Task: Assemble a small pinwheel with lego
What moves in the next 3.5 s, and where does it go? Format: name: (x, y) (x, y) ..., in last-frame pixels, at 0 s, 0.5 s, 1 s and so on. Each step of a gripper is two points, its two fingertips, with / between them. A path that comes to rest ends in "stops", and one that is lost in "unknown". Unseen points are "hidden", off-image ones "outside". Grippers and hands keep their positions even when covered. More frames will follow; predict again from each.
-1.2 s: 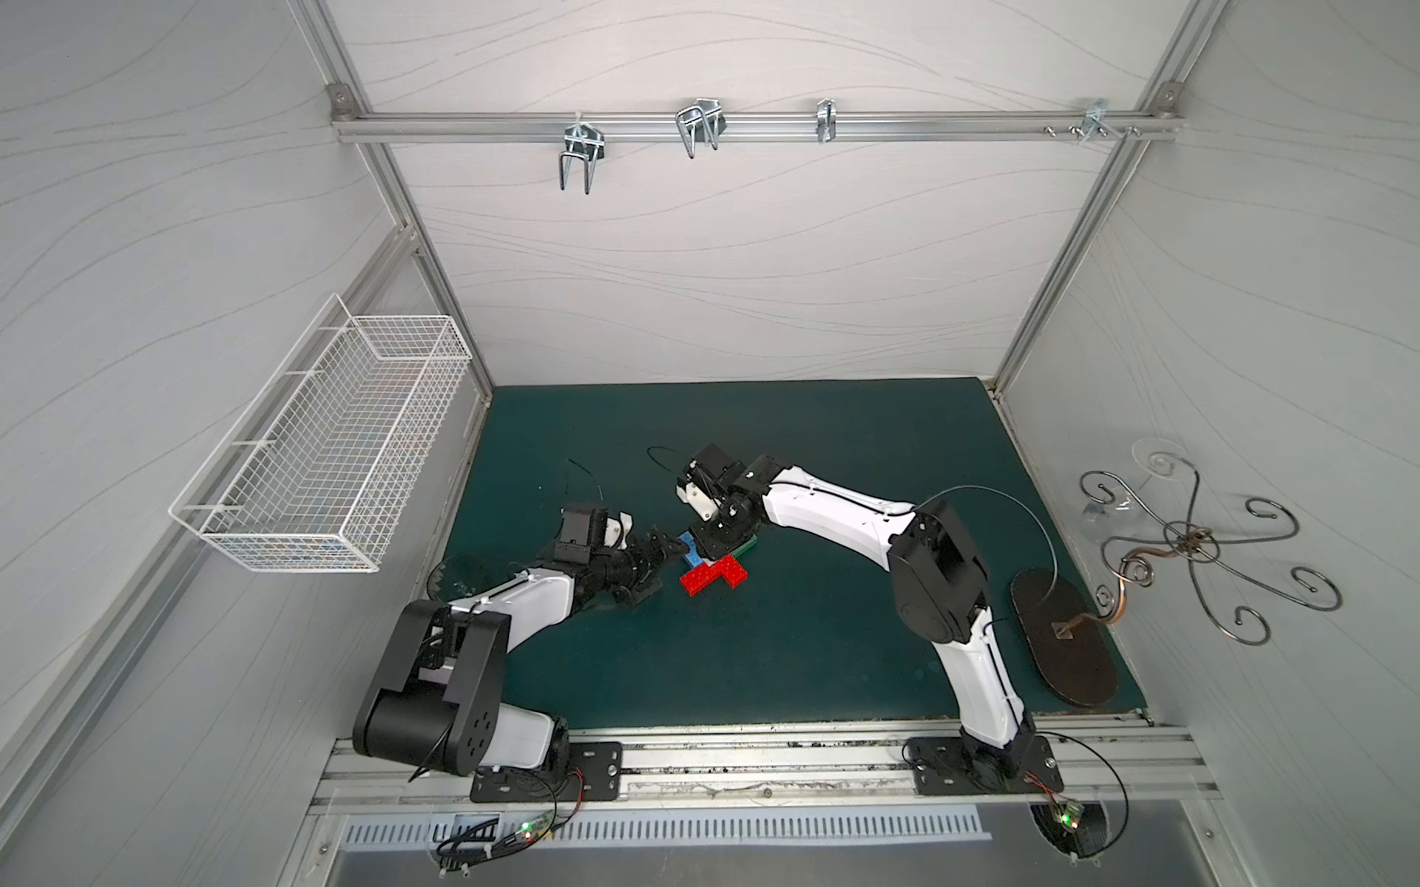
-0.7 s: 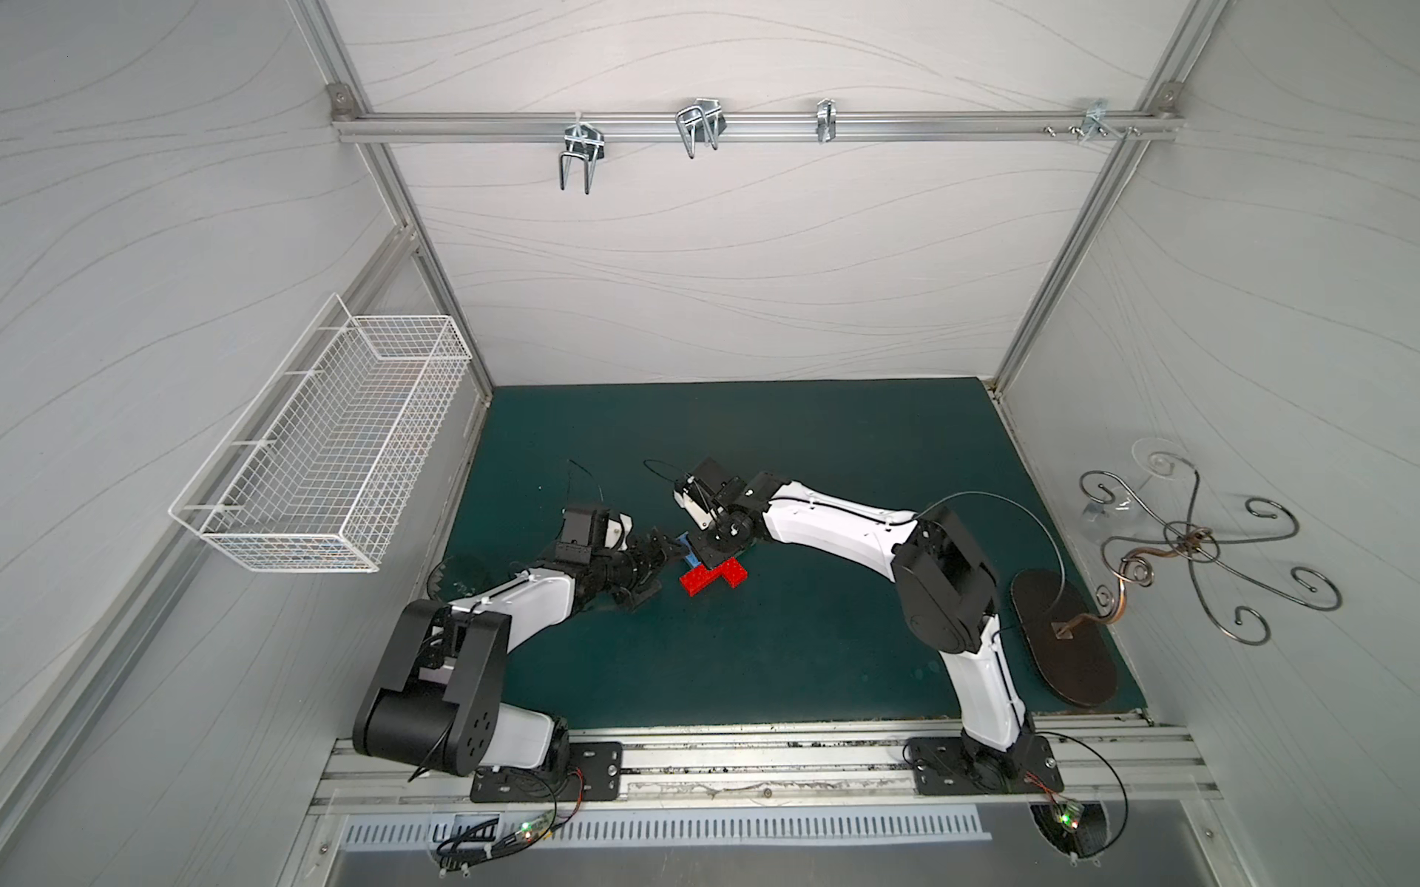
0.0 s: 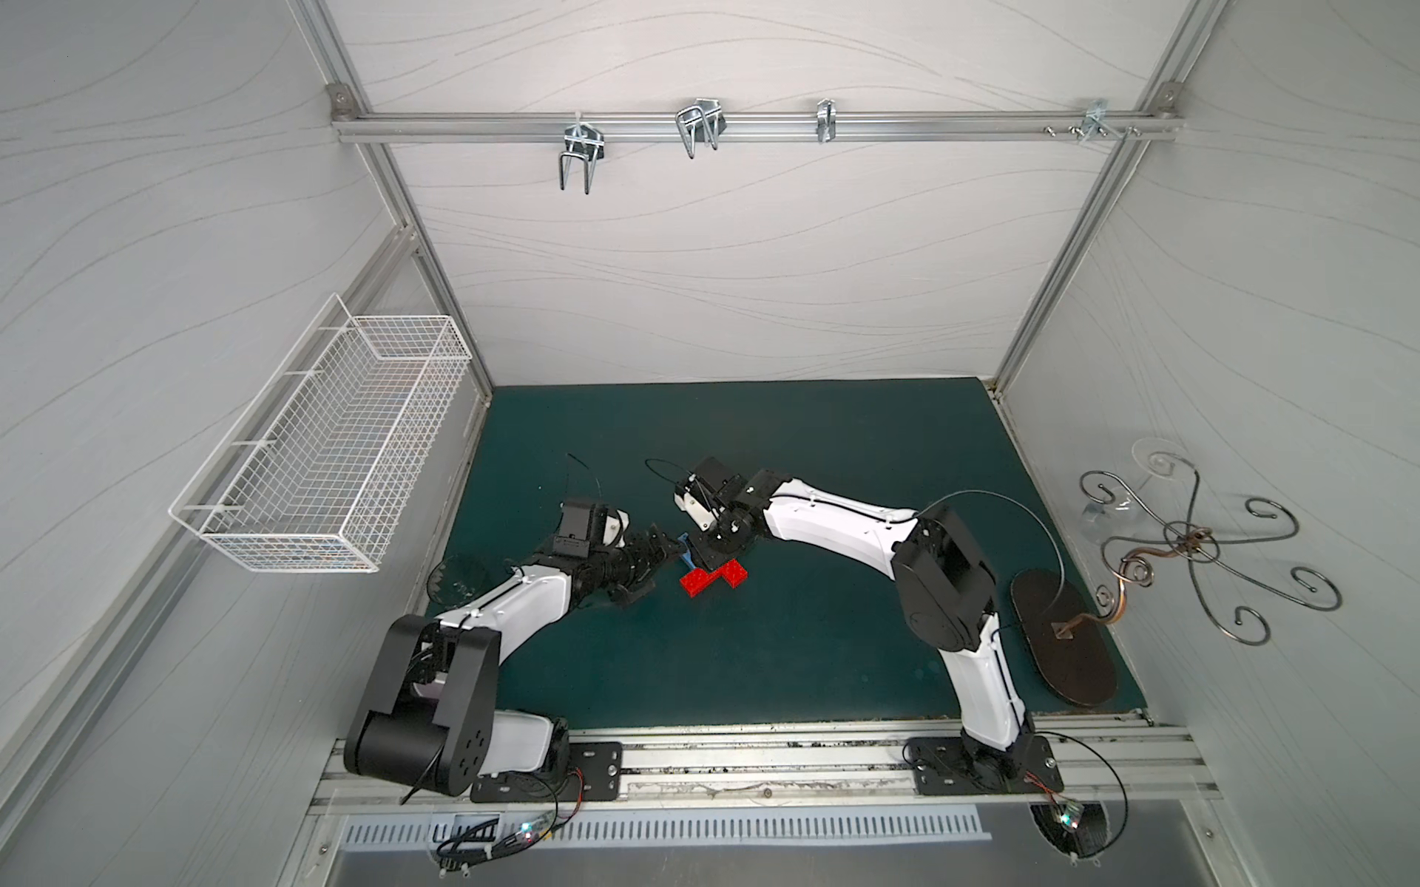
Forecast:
left gripper: (677, 554)/(674, 543) (679, 552)/(674, 541) (672, 571)/(668, 555) (674, 576)/(670, 560) (674, 557)/(668, 543) (623, 529)/(616, 509) (609, 523)/(602, 501) (608, 541)/(601, 519)
right gripper: (695, 550)/(708, 563) (723, 510)/(732, 521) (720, 512)/(727, 524) (749, 544)/(757, 558) (754, 571)/(760, 589) (843, 515)/(850, 538) (882, 511)/(889, 535) (887, 506)/(894, 530)

